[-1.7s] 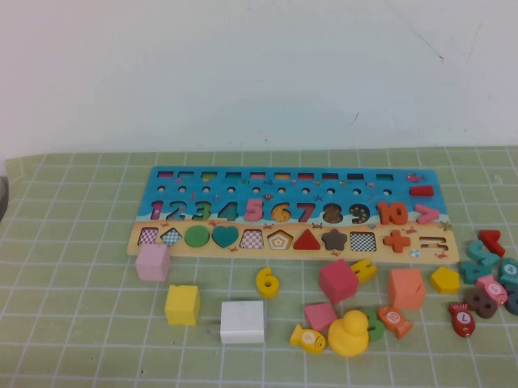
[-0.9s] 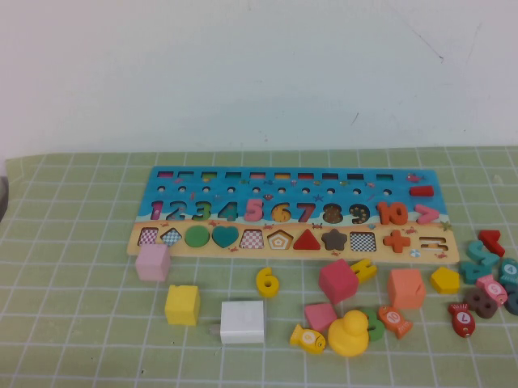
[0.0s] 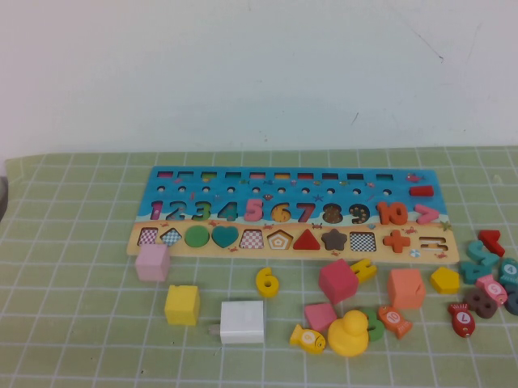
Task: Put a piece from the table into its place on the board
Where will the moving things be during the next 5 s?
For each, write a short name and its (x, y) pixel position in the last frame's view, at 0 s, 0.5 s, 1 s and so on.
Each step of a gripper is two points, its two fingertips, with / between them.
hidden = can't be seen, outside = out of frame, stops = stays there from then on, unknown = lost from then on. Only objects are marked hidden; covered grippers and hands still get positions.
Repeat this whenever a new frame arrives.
yellow number 6 piece: (267, 282) (267, 282) (267, 282) (267, 282) (267, 282) (267, 282) (267, 282) (267, 282) (269, 267) (276, 232) (281, 210)
robot's left gripper: outside outside outside (169, 230)/(169, 230) (248, 256)/(271, 265) (251, 281)/(280, 292) (256, 277)/(280, 286) (255, 273)/(282, 287) (258, 277)/(278, 287) (282, 203)/(303, 213) (279, 199)/(297, 211)

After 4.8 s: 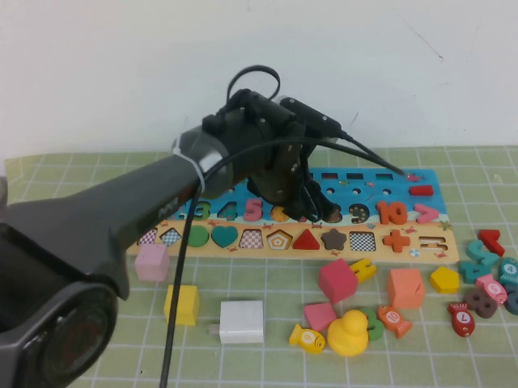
robot's left gripper: (281, 198)/(300, 209) (277, 201)/(294, 213) (275, 198)/(291, 211) (275, 202)/(292, 214) (275, 206)/(293, 217) (269, 198)/(292, 214) (288, 207)/(289, 207) (258, 121)/(258, 121) outside outside outside

